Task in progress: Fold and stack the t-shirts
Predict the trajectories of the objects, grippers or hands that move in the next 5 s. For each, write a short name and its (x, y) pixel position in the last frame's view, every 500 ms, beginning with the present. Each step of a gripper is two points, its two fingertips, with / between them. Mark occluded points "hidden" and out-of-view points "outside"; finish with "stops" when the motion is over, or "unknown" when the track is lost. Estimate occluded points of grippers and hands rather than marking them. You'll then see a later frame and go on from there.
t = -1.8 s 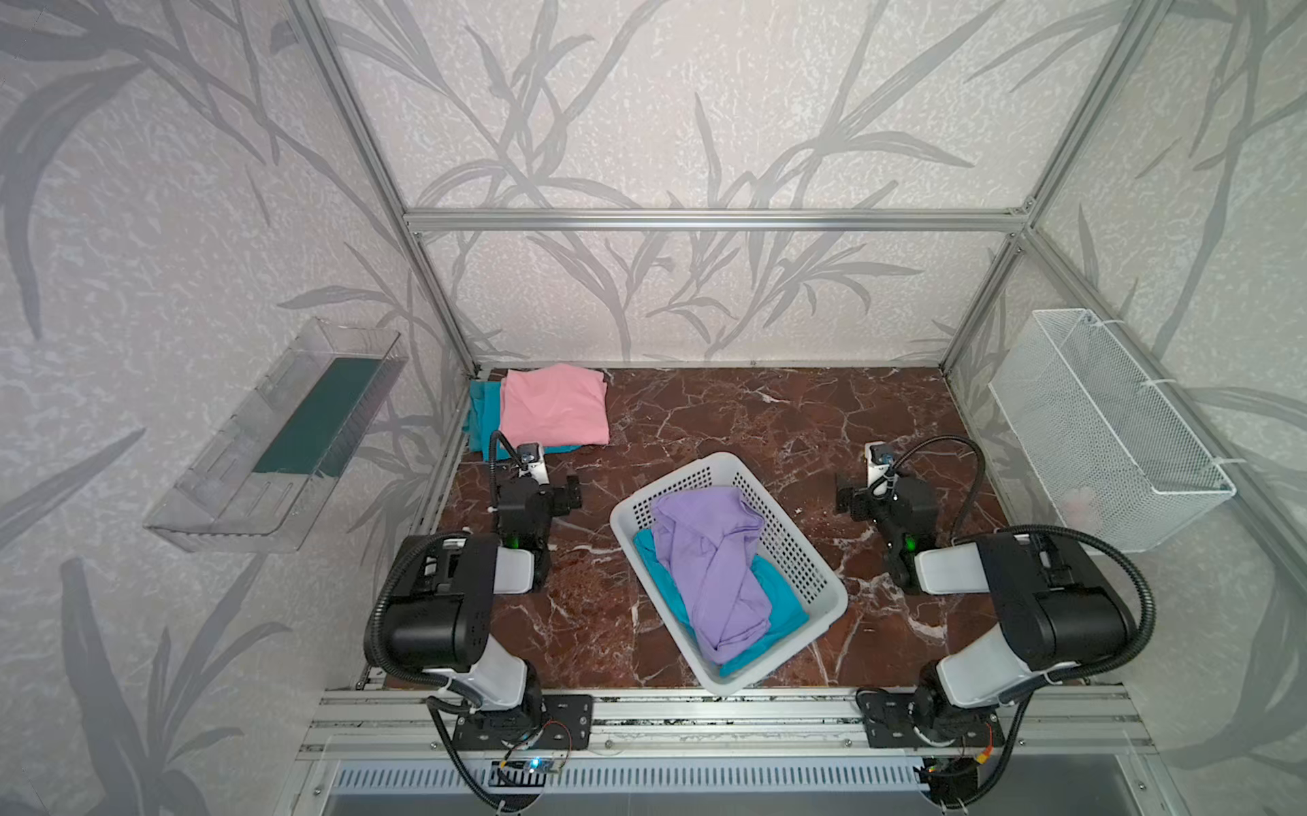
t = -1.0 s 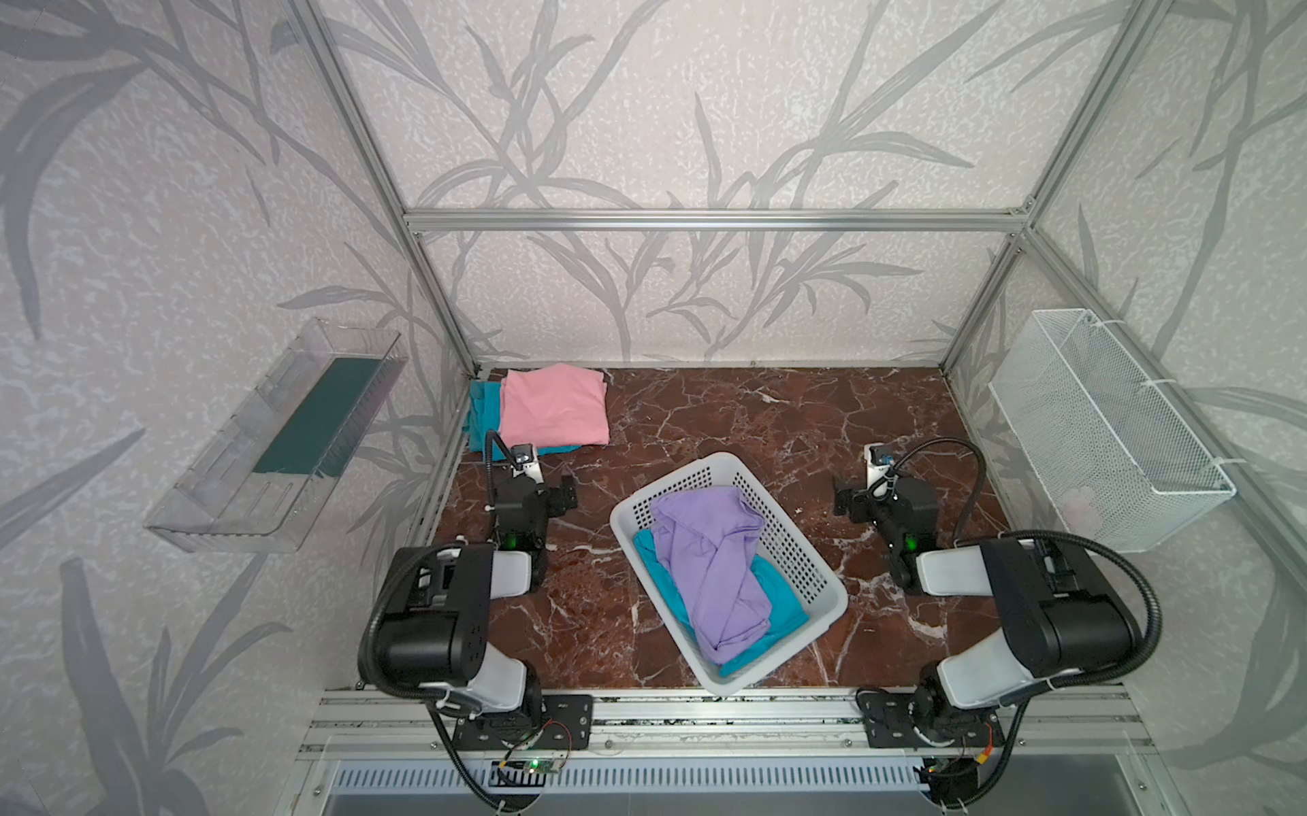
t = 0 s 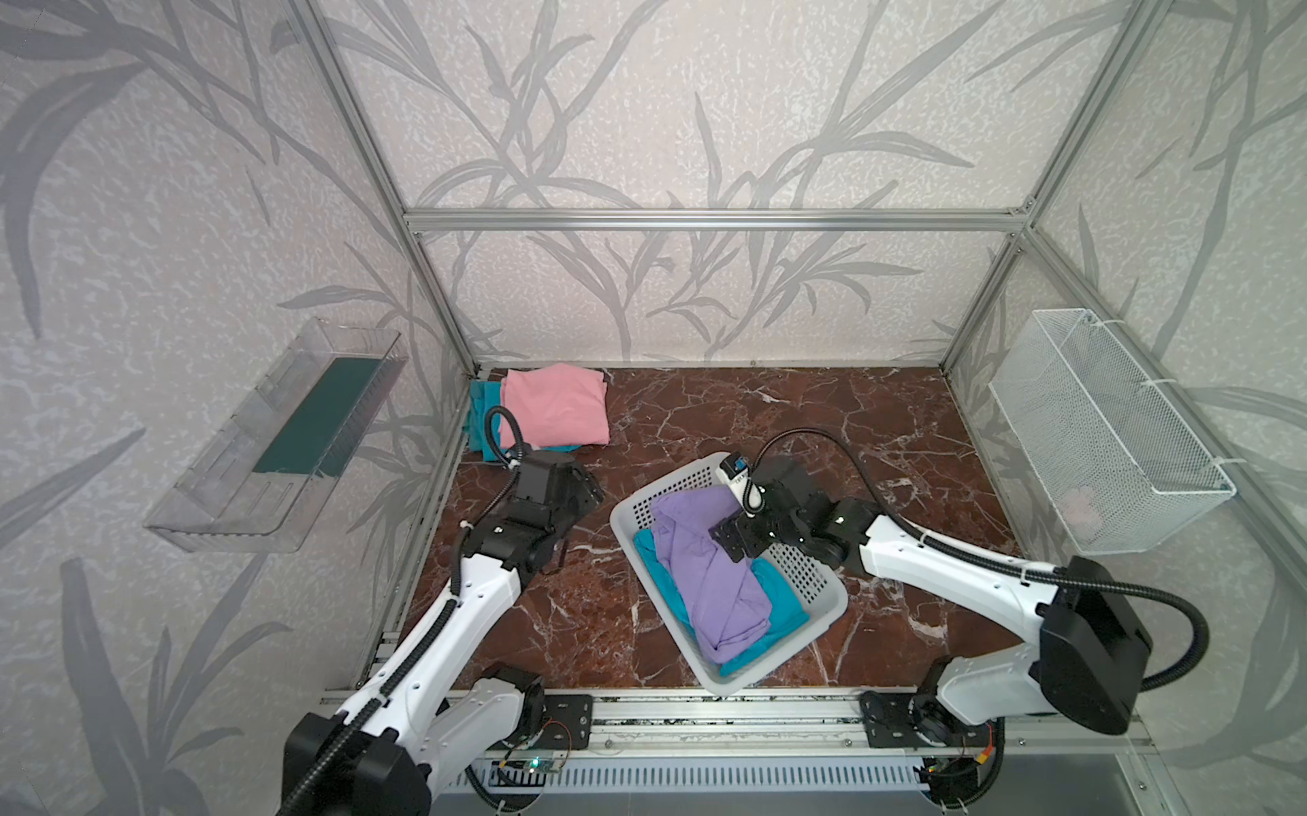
purple t-shirt: (713, 565) (721, 563) (747, 537) (756, 504) (749, 490) (732, 478) (665, 455) (588, 432) (579, 436) (596, 447) (607, 461)
white plastic laundry basket: (727, 571) (741, 567) (764, 541) (770, 534) (770, 534) (770, 534) (770, 534) (770, 534) (802, 487) (879, 439) (922, 410)
teal t-shirt: (727, 598) (735, 596) (753, 567) (758, 559) (758, 559) (758, 559) (758, 559) (758, 559) (797, 514) (867, 460) (898, 428)
robot's left gripper: (566, 503)/(595, 480) (638, 519)/(667, 503) (699, 456)/(724, 443) (674, 437)/(720, 419) (723, 476)/(773, 476) (728, 449)/(729, 449) (623, 369)/(625, 369) (569, 380)/(571, 379) (565, 391)/(568, 390) (582, 396)/(584, 396) (590, 403)/(592, 403)
robot's right gripper: (712, 532)/(746, 506) (716, 514)/(741, 503) (749, 486)/(750, 486) (756, 434)/(758, 433) (736, 424)/(737, 424) (746, 429)/(762, 429) (746, 502)/(785, 484) (670, 549)/(713, 528) (712, 510)/(727, 503) (813, 443)/(819, 442) (854, 403)/(860, 402)

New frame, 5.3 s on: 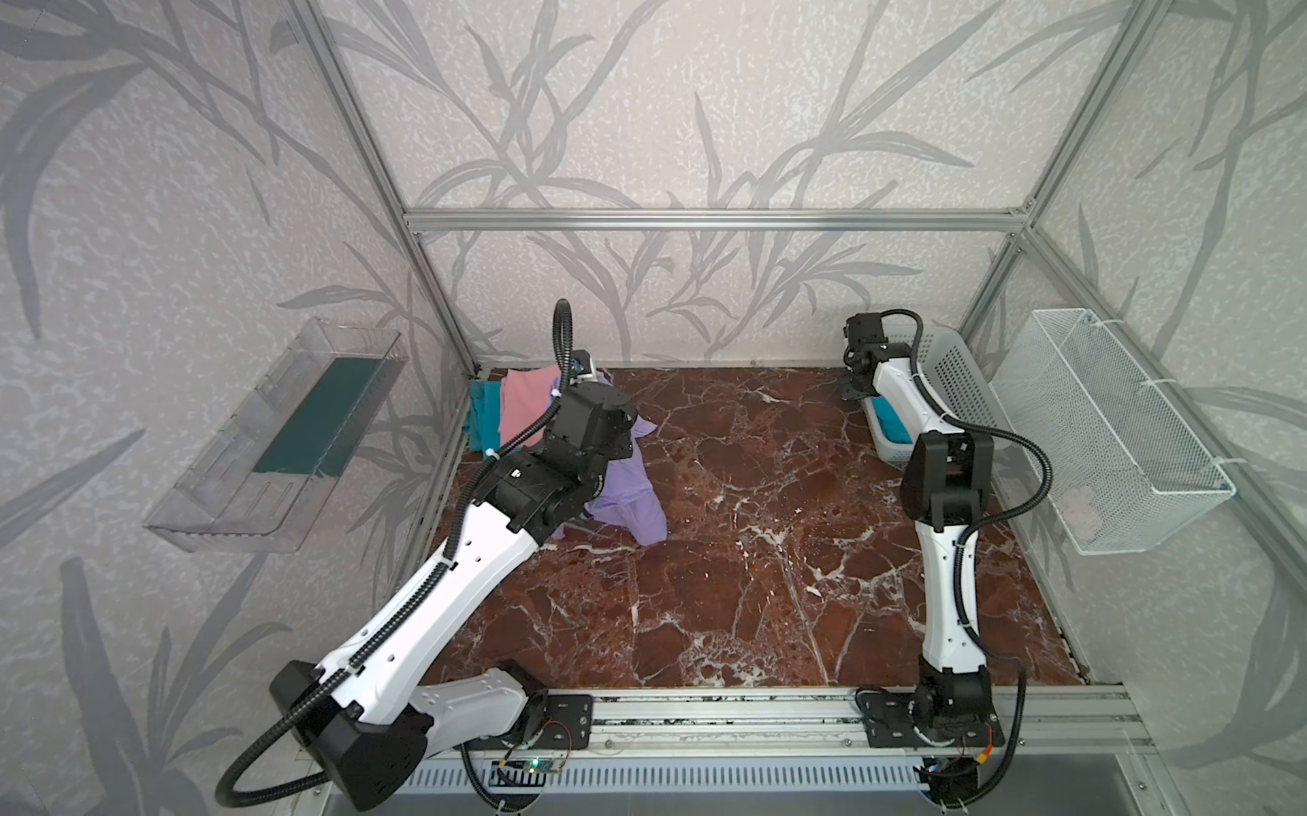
purple t-shirt: (611, 469) (623, 474) (645, 469) (670, 464) (699, 462) (639, 518) (639, 518) (667, 495) (719, 451) (729, 454) (705, 468)
robot's left gripper: (598, 411)/(599, 411) (616, 406)/(618, 406) (641, 404)/(643, 404) (692, 381)/(693, 381) (637, 438)/(656, 434) (597, 498)/(630, 486) (676, 490)/(708, 488) (692, 448)/(692, 448) (719, 353)/(719, 353) (742, 358)/(742, 358) (698, 364)/(698, 364)
robot's right gripper: (859, 388)/(864, 387) (853, 404)/(879, 399) (855, 423)/(899, 426) (734, 465)/(769, 445) (746, 443)/(785, 423) (742, 485)/(767, 474) (736, 513)/(753, 510) (730, 505)/(752, 502) (761, 455)/(788, 448) (780, 450)/(810, 441) (714, 493)/(743, 475)

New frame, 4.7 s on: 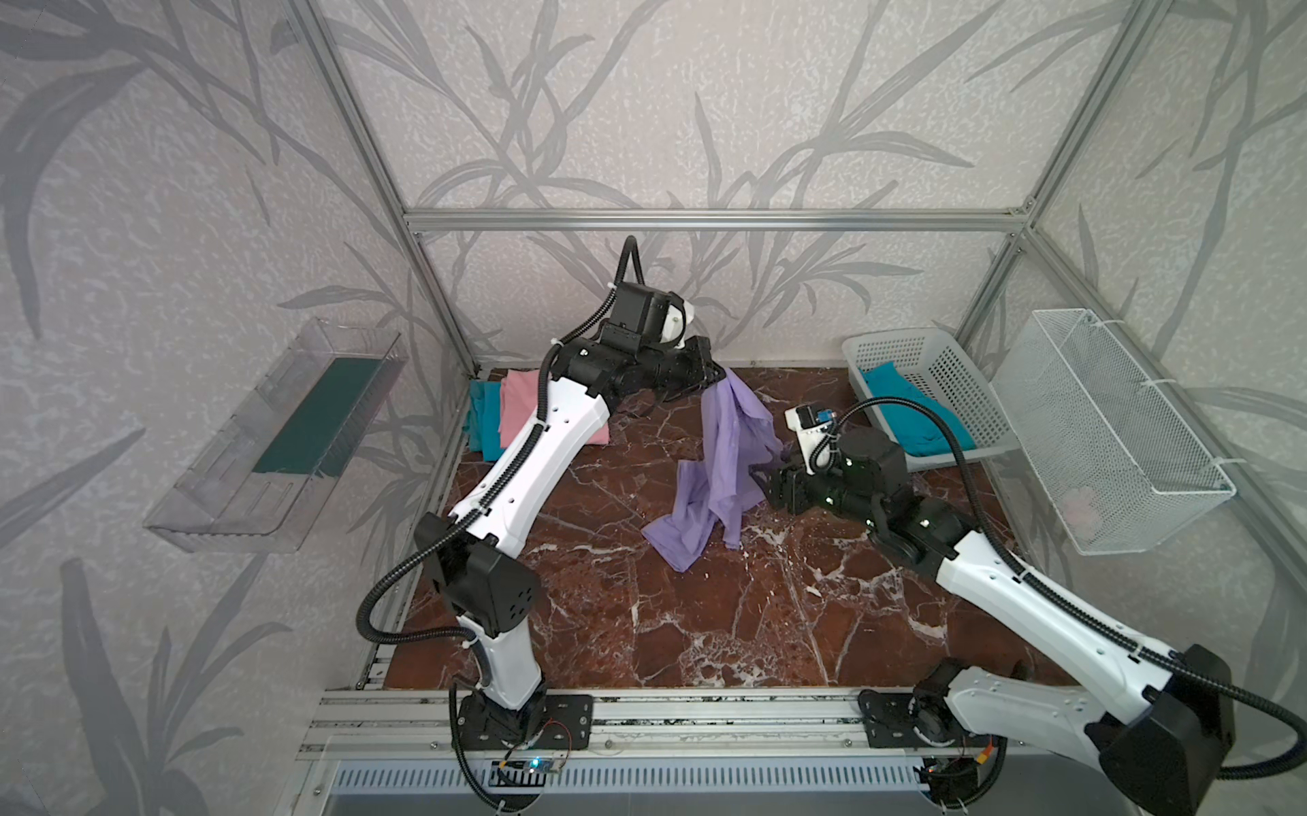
purple t-shirt: (721, 467) (691, 469) (684, 459) (744, 422) (718, 472) (692, 522) (681, 529) (680, 530) (675, 526) (662, 514) (660, 523)
robot's left gripper: (723, 372)/(723, 372) (693, 366)/(693, 366) (688, 363)/(688, 363) (745, 319)/(745, 319) (706, 385)/(706, 385) (591, 507)/(612, 489) (626, 477)/(660, 470) (657, 473)/(689, 477) (651, 460)/(651, 460) (564, 429)/(564, 429) (540, 438)/(540, 438)
robot's right gripper: (749, 470)/(778, 457) (678, 510)/(712, 490) (707, 429)/(708, 429) (837, 298)/(838, 298) (684, 455)/(685, 454) (603, 605)/(615, 572) (736, 446)/(761, 441) (764, 461)/(794, 459) (766, 474)/(795, 471) (762, 540)/(789, 532) (765, 586)/(792, 576)

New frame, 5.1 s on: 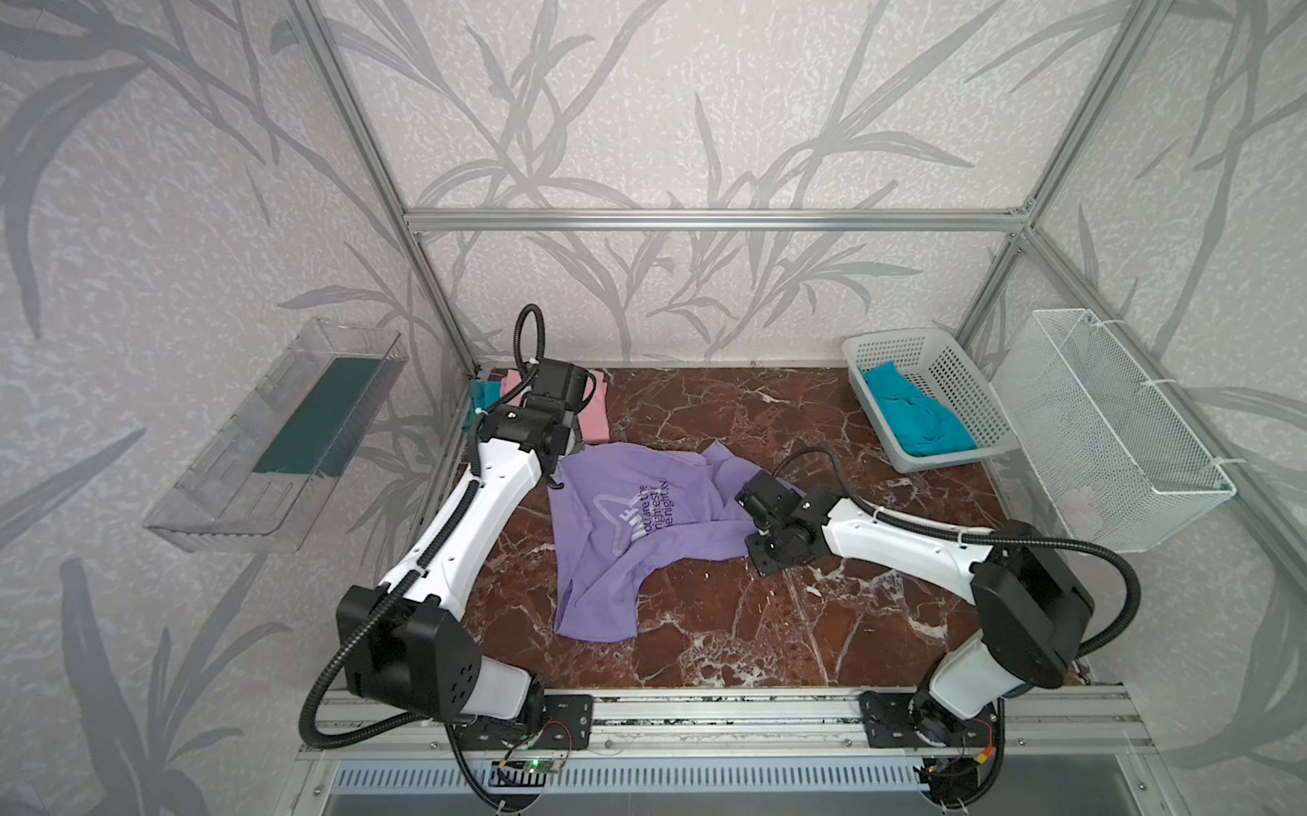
purple t-shirt: (660, 524) (664, 524) (674, 500) (712, 397) (688, 408) (681, 468) (690, 512) stops
robot's left gripper: (543, 438)/(543, 438) (548, 442)/(548, 442) (549, 432)/(549, 432) (526, 329)/(526, 329) (462, 303)/(462, 303) (519, 323)/(519, 323) (601, 387)/(621, 382) (627, 430)/(648, 427) (615, 508)/(632, 504) (591, 531)/(607, 524) (584, 530)/(599, 523)
robot's right gripper: (755, 560)/(777, 552) (681, 478)/(703, 463) (712, 440)/(713, 440) (817, 304)/(818, 304) (864, 332)/(866, 332) (829, 366)/(831, 365) (765, 388)/(791, 383) (791, 427)/(818, 422) (806, 473)/(821, 471) (821, 453)/(831, 453) (807, 409)/(817, 408)

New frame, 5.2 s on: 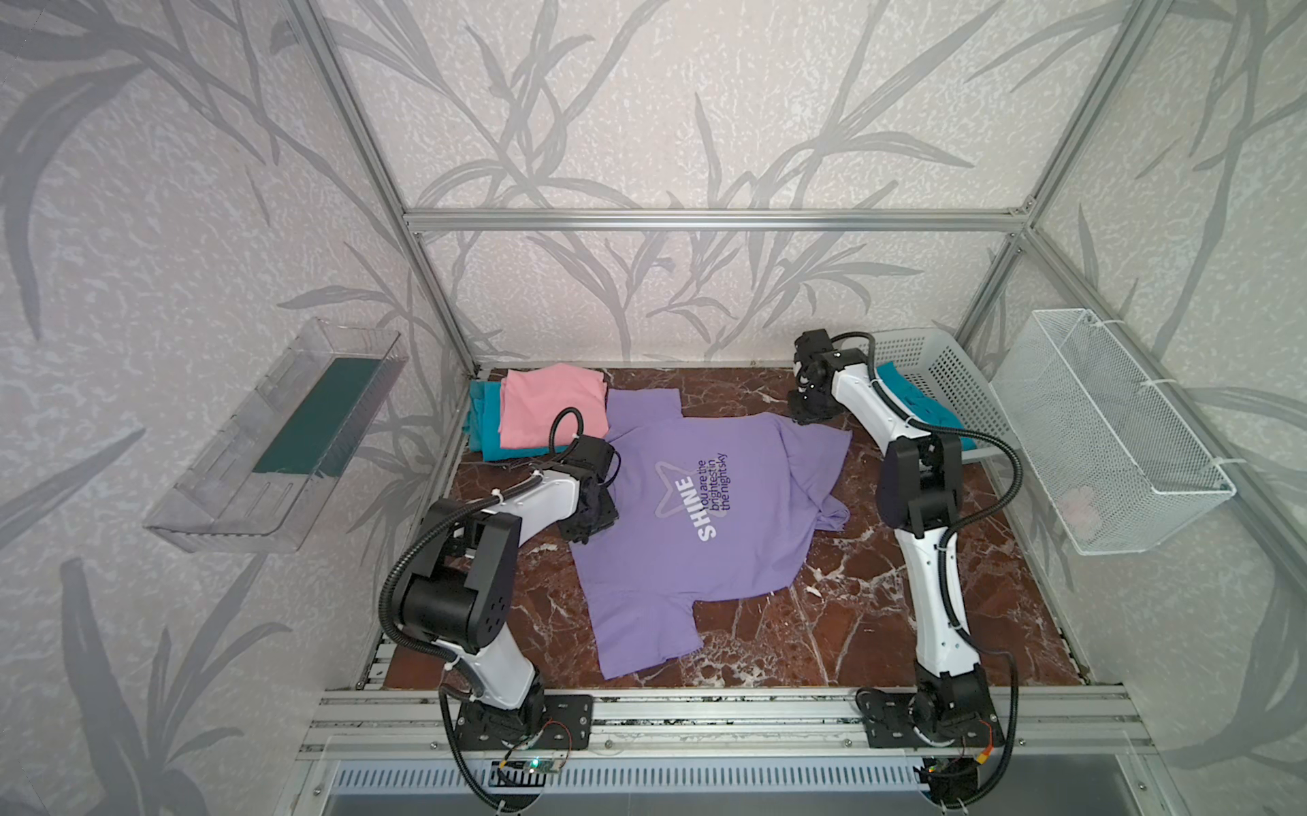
robot's left gripper: (585, 530)/(600, 523) (589, 530)/(604, 523) (577, 529)/(591, 521) (605, 514)/(620, 508) (615, 518)/(630, 514) (616, 527)/(631, 522) stops
robot's right gripper: (799, 420)/(808, 419) (803, 463)/(813, 462) (820, 426)/(830, 426) (800, 455)/(812, 454) (841, 543)/(860, 546) (832, 515)/(843, 519) (855, 497)/(857, 498) (853, 511)/(873, 522) (867, 556)/(892, 567) (852, 563)/(866, 568) (873, 569)/(874, 569)

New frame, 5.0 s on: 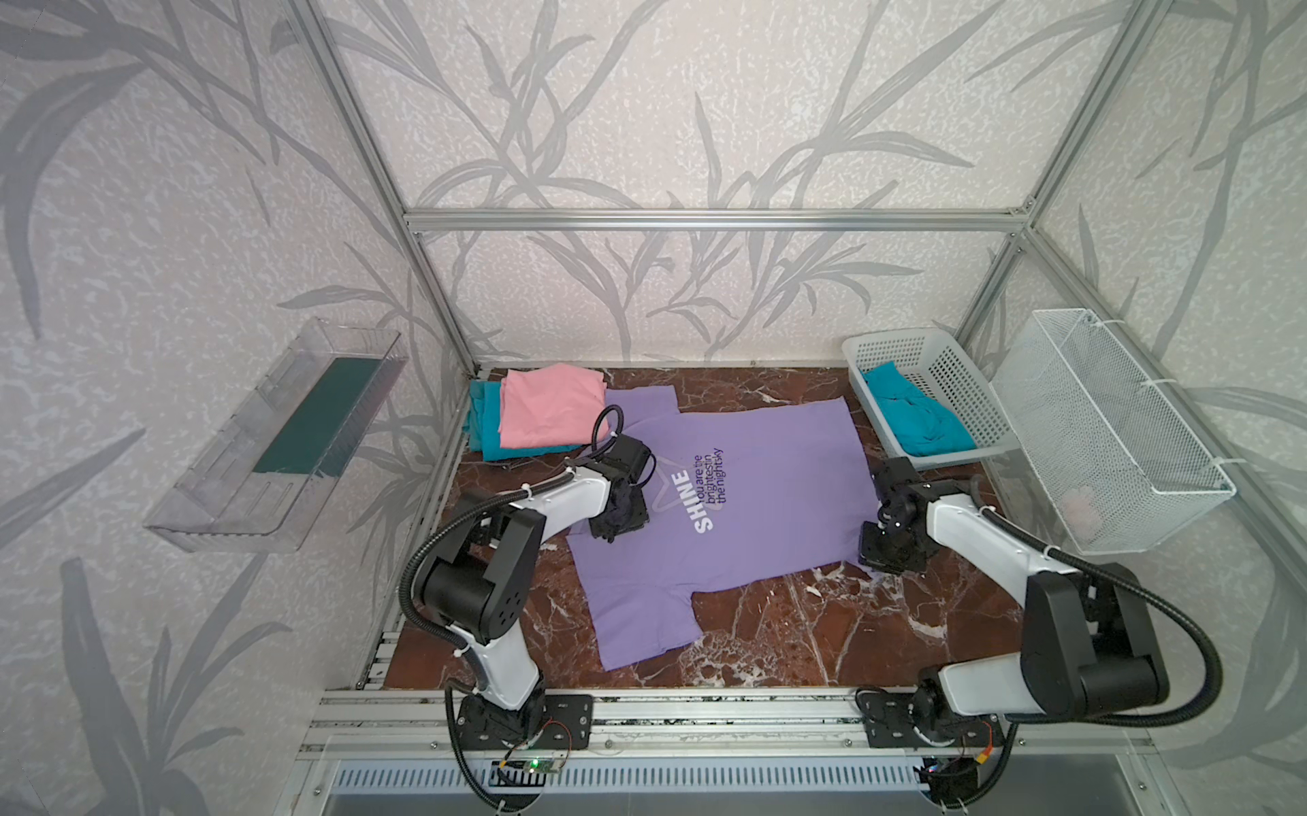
purple t-shirt: (707, 510) (714, 512) (720, 518) (723, 520) (723, 520) (723, 520) (723, 520) (722, 516) (721, 508) (723, 521) (723, 530)
robot's left gripper: (620, 529)/(634, 525) (619, 529)/(634, 525) (605, 539)/(622, 534) (612, 420)/(636, 414) (612, 390)/(639, 387) (610, 400)/(641, 398) (628, 399)/(629, 399) (625, 398)/(625, 398) (608, 368)/(608, 368) (607, 423)/(607, 423) (608, 472)/(609, 472)
robot's right gripper: (875, 567)/(876, 568) (907, 562)/(908, 563) (893, 560)/(914, 565) (830, 463)/(847, 464) (818, 418)/(846, 419) (809, 407)/(839, 407) (807, 414)/(835, 416) (823, 415)/(823, 415) (831, 412)/(832, 412) (838, 426)/(838, 426) (838, 453)/(843, 453)

